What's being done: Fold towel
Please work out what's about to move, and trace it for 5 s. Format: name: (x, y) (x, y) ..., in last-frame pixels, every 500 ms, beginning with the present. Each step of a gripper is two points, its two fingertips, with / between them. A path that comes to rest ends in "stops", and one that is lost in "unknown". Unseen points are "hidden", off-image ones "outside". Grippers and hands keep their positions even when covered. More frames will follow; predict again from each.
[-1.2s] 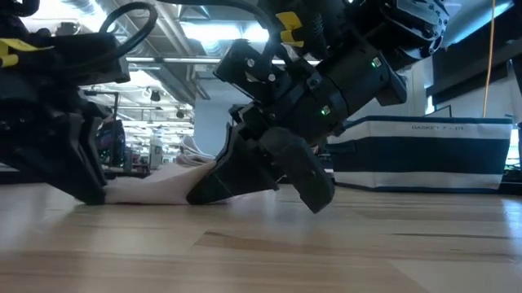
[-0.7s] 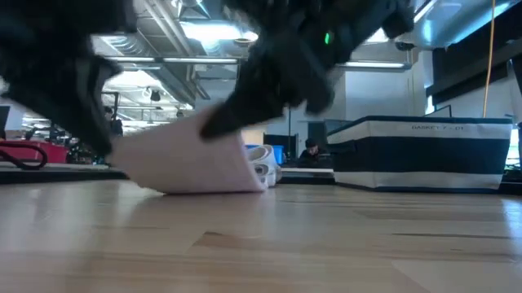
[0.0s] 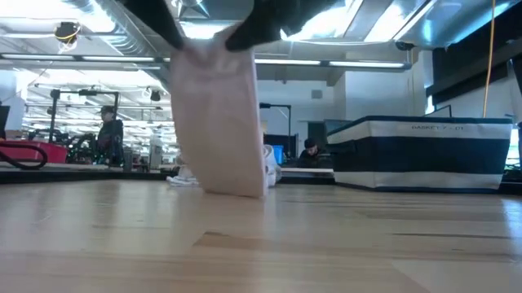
pink towel: (219, 116) (223, 120) (228, 119) (237, 137) (234, 146) stops
robot's left gripper: (180, 45)/(180, 45) (197, 62)/(197, 62) (217, 74)/(217, 74) (222, 116)/(222, 116) (221, 134)/(221, 135) (221, 106)/(225, 110) (210, 60)/(210, 57) (166, 40)/(165, 37) (156, 56)/(155, 53) (143, 68)/(141, 65) (140, 72)/(138, 69)
robot's right gripper: (229, 45)/(229, 45) (241, 70)/(241, 70) (258, 89)/(258, 89) (263, 126)/(263, 126) (263, 140)/(265, 138) (268, 125)/(275, 122) (293, 46)/(290, 53) (357, 48)/(357, 49) (399, 43)/(398, 46) (411, 64)/(409, 67) (401, 84)/(400, 86)

